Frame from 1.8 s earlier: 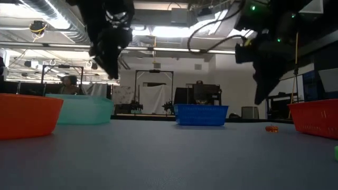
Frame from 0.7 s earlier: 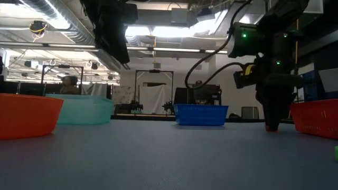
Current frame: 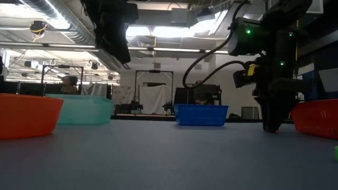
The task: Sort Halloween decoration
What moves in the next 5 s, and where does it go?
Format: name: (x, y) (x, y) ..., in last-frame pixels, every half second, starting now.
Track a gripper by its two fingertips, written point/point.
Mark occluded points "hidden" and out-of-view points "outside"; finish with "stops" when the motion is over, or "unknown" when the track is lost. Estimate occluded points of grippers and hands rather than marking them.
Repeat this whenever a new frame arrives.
small orange translucent decoration: (272, 129) (274, 129) (266, 126) (204, 95) (174, 49) (152, 27) (83, 24) (46, 48) (40, 54) hidden hidden
robot's left gripper: (127, 64)/(130, 62) (127, 64)/(130, 61) (127, 64)/(130, 61) (126, 64)/(128, 60) (116, 33)/(117, 26) (103, 7)/outside (80, 30)/(78, 24) (74, 43)/(73, 37) (76, 42)/(75, 36) (89, 23)/(87, 15) (110, 20)/(108, 15)
robot's right gripper: (279, 134)/(273, 131) (271, 129)/(269, 127) (264, 124)/(262, 124) (203, 86)/(202, 90) (170, 36)/(170, 44) (149, 13)/(149, 22) (80, 1)/(83, 13) (27, 22)/(36, 33) (25, 26)/(41, 44) (20, 17)/(38, 42) outside/(111, 14)

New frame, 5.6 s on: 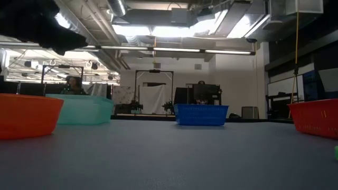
robot's left gripper: (89, 43)/(85, 38) (87, 53)/(83, 49) (87, 53)/(83, 49) stops

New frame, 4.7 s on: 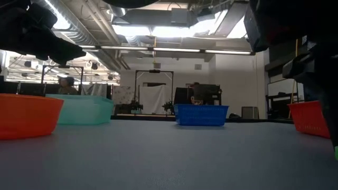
small green decoration: (336, 154) hidden hidden hidden (320, 37) hidden hidden hidden hidden hidden hidden
robot's right gripper: outside outside outside outside outside/(337, 29) outside outside outside outside outside outside

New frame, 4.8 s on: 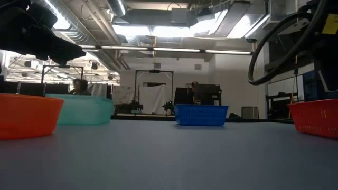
robot's right gripper: outside outside (289, 33)/(289, 33) (261, 35)/(261, 35) (269, 44)/(269, 44) (278, 44)/(278, 44) (277, 40)/(277, 40) (278, 35)/(278, 35) (269, 54)/(269, 54) (264, 64)/(264, 64) (264, 64)/(264, 64)

